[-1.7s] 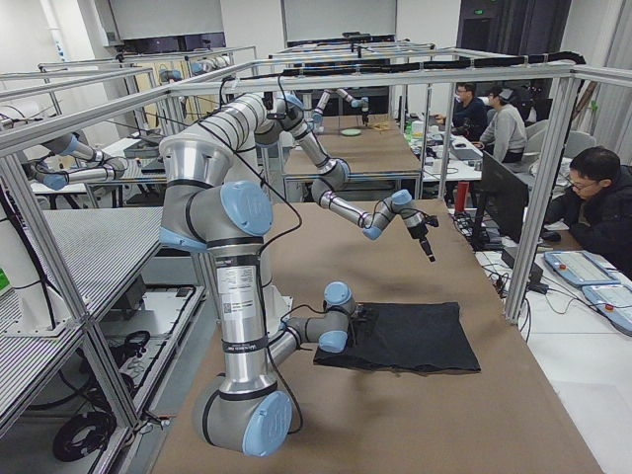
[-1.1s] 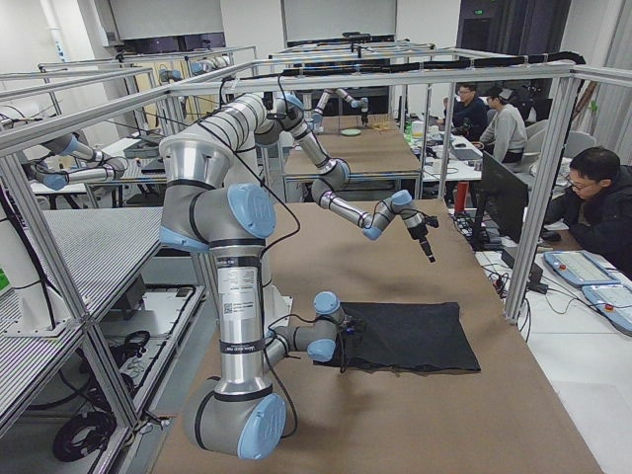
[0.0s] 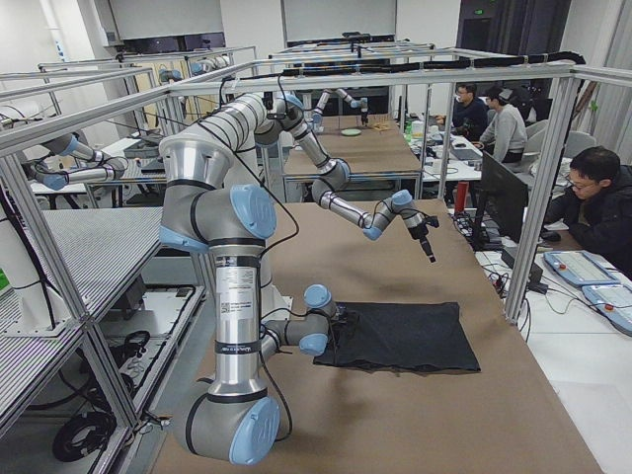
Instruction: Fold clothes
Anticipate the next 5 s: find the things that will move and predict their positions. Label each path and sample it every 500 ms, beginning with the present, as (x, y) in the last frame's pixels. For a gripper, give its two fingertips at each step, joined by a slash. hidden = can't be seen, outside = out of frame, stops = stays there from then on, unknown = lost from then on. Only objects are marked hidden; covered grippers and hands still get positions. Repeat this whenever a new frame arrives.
left gripper: (328, 355)/(331, 349) (328, 357)/(330, 352) (327, 359)/(329, 355) (327, 360)/(328, 358) (331, 355)/(332, 353) (335, 350)/(336, 348) (338, 346)/(339, 344) (341, 344)/(342, 342) (343, 341)/(344, 339) stops
right gripper: (432, 263)/(434, 260) (432, 263)/(435, 260) (432, 263)/(435, 260) (433, 263)/(435, 260) (433, 263)/(436, 260) (434, 264)/(437, 261) (424, 266)/(427, 263) (405, 270)/(409, 267) (387, 274)/(392, 271) (371, 279)/(375, 276) (355, 286)/(359, 283)

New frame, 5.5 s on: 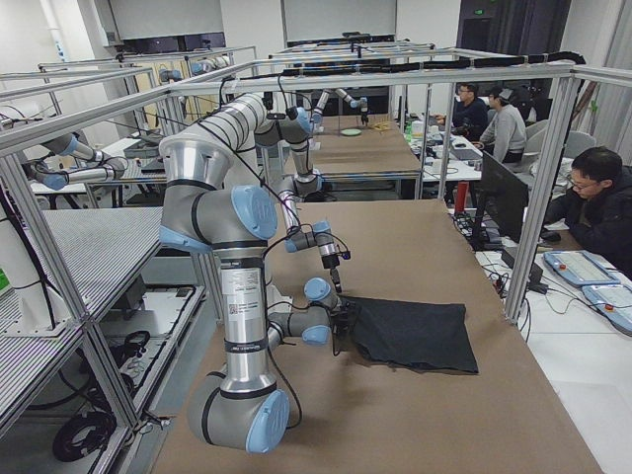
black garment: (408, 335) (408, 335) (405, 334) (397, 333) (380, 332) (373, 331) (378, 332) (384, 335) (391, 339) (396, 340) (397, 340)
left gripper: (347, 339)/(348, 337) (347, 339)/(348, 337) (347, 337)/(348, 335) (340, 334)/(341, 332) (324, 329)/(325, 327) (322, 325)/(323, 323) (333, 324)/(334, 322) (353, 330)/(353, 328) (376, 342)/(377, 340) (387, 346)/(388, 344) (390, 344)/(391, 339)
right gripper: (338, 293)/(342, 290) (336, 297)/(340, 294) (331, 297)/(334, 295) (327, 290)/(329, 289) (324, 273)/(326, 272) (335, 266)/(337, 265) (359, 266)/(361, 265) (378, 270)/(380, 269) (393, 276)/(395, 275) (402, 284)/(404, 283) (409, 283)/(412, 280)

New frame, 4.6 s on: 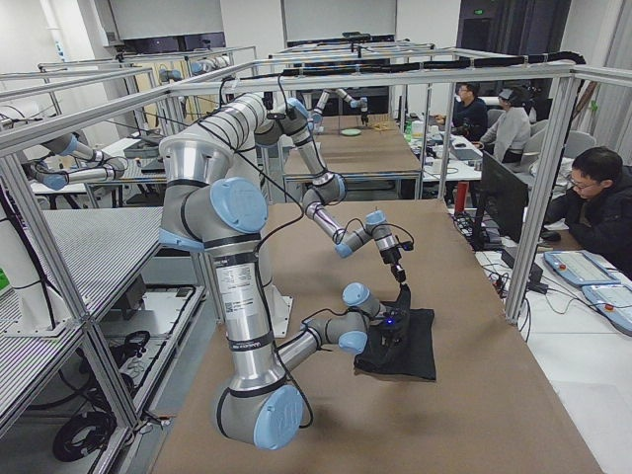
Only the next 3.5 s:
left gripper: (388, 347)/(389, 345) (390, 343)/(391, 338) (393, 342)/(395, 335) (399, 347)/(400, 340) (405, 351)/(406, 345) (434, 367)/(435, 360) (469, 387)/(472, 380) (491, 399)/(495, 392)
right gripper: (403, 285)/(405, 284) (411, 282)/(414, 279) (417, 277)/(421, 273) (419, 270)/(423, 267) (422, 263)/(425, 260) (425, 260)/(428, 257) (428, 259)/(431, 256) (430, 258)/(433, 255)

